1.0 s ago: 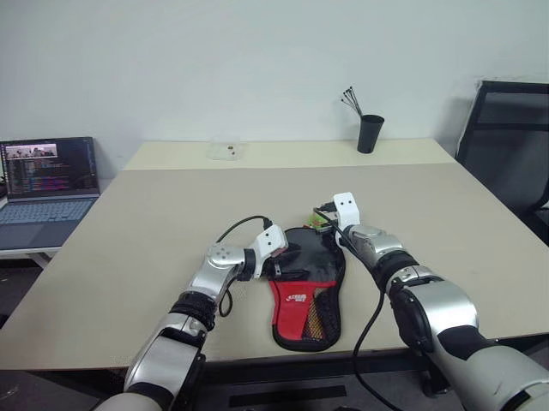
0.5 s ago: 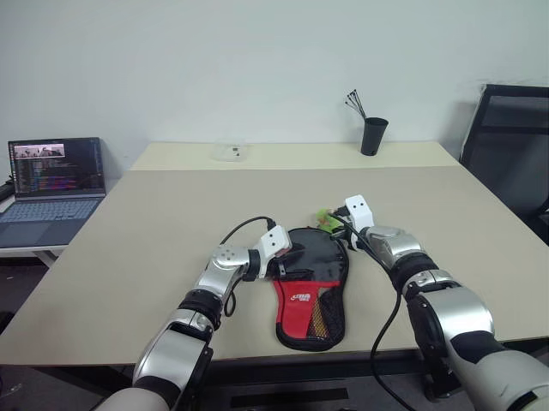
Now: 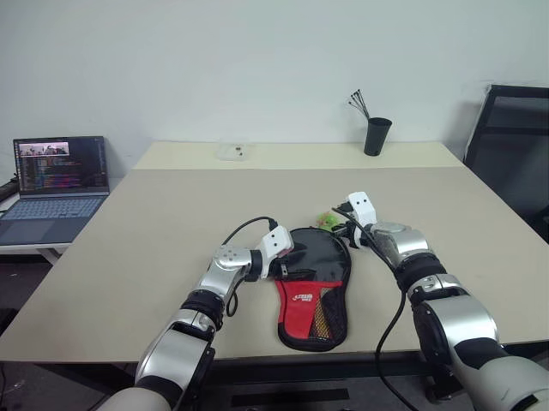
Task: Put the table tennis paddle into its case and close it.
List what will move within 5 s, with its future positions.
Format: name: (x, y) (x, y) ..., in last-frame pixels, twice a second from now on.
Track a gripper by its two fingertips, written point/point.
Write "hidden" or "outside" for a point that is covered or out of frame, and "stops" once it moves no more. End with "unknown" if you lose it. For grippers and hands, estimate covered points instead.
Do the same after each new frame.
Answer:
red and black paddle case: (313, 289) (314, 289) (314, 290) (314, 290) (314, 290) (315, 290) (318, 290) (321, 289) (324, 290) (330, 291) (332, 293)
green plush zipper charm: (329, 223) (329, 223) (330, 223) (328, 223) (326, 222) (324, 220) (331, 218) (347, 223) (367, 236) (387, 260) (401, 293)
left gripper: (307, 248)/(317, 273) (308, 248)/(317, 273) (308, 248)/(317, 274) (307, 248)/(317, 274) (307, 248)/(317, 274) (308, 248)/(317, 274) (313, 248)/(322, 273) (315, 248)/(325, 274) (318, 249)/(327, 274) (322, 250)/(332, 276) (325, 252)/(335, 277)
right gripper: (334, 225)/(331, 229) (329, 225)/(326, 229) (321, 227)/(318, 230) (317, 227)/(314, 230) (316, 227)/(312, 230) (323, 225)/(320, 229) (328, 223)/(326, 227) (347, 229)/(345, 234) (370, 243)/(367, 250) (390, 267)/(390, 276) (408, 299)/(405, 307)

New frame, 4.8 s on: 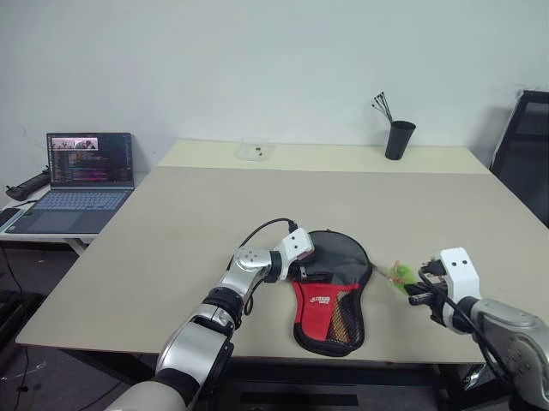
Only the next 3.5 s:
green plush zipper charm: (402, 278) (400, 315) (392, 351) (384, 386) (378, 391) (361, 385) (349, 386) (347, 386)
left gripper: (323, 251)/(334, 277) (327, 253)/(337, 277) (329, 254)/(339, 279) (331, 256)/(341, 281) (331, 256)/(342, 281) (329, 257)/(340, 282) (314, 257)/(324, 284) (281, 269)/(294, 294)
right gripper: (405, 285)/(407, 295) (412, 319)/(401, 325) (405, 357)/(394, 365) (398, 396)/(387, 406) (391, 396)/(382, 408) (386, 336)/(376, 355) (393, 265)/(380, 282) (390, 229)/(376, 241)

